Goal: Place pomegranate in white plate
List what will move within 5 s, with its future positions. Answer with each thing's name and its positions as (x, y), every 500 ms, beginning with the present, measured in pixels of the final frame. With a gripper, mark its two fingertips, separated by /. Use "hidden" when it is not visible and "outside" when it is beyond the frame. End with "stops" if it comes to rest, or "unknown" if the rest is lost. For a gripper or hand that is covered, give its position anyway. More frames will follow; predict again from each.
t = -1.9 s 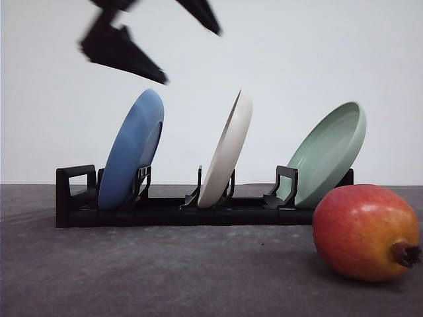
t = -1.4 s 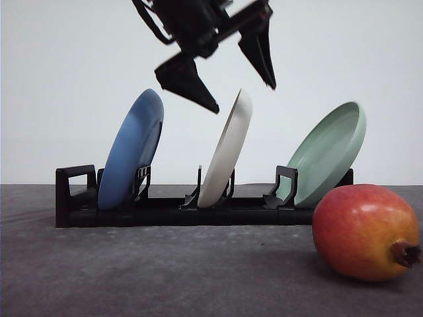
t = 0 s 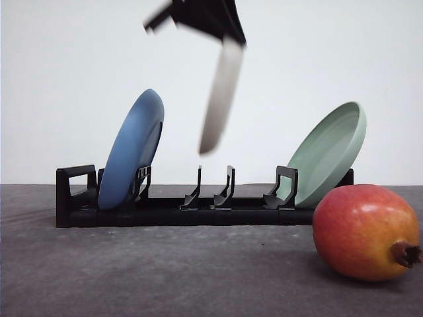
white plate: (222, 92) (159, 23) (140, 79) (143, 173) (154, 229) (158, 257) (158, 264) stops
red pomegranate: (367, 232) (367, 232) (367, 232) (367, 232) (367, 232) (367, 232) (367, 232) (367, 232) (368, 232) (376, 230) (287, 228)
robot's left gripper: (245, 39)/(246, 38) outside outside (205, 150)/(205, 151) (224, 203)/(224, 203) (201, 205)/(248, 245) (129, 22)/outside outside outside outside outside
robot's right gripper: outside outside outside outside outside outside outside (346, 62)/(395, 112) (307, 199)/(363, 221) (325, 252)/(362, 259) (216, 165)/(250, 176)

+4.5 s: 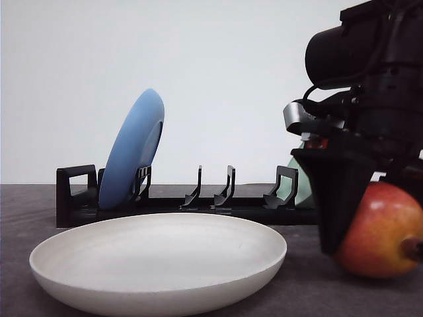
red pomegranate: (377, 230) (281, 228) (185, 226) stops
robot's right gripper: (316, 226)/(352, 233) (174, 191)/(210, 200) (124, 250)/(186, 253) (128, 207)/(191, 217) outside/(275, 38) outside outside outside stops

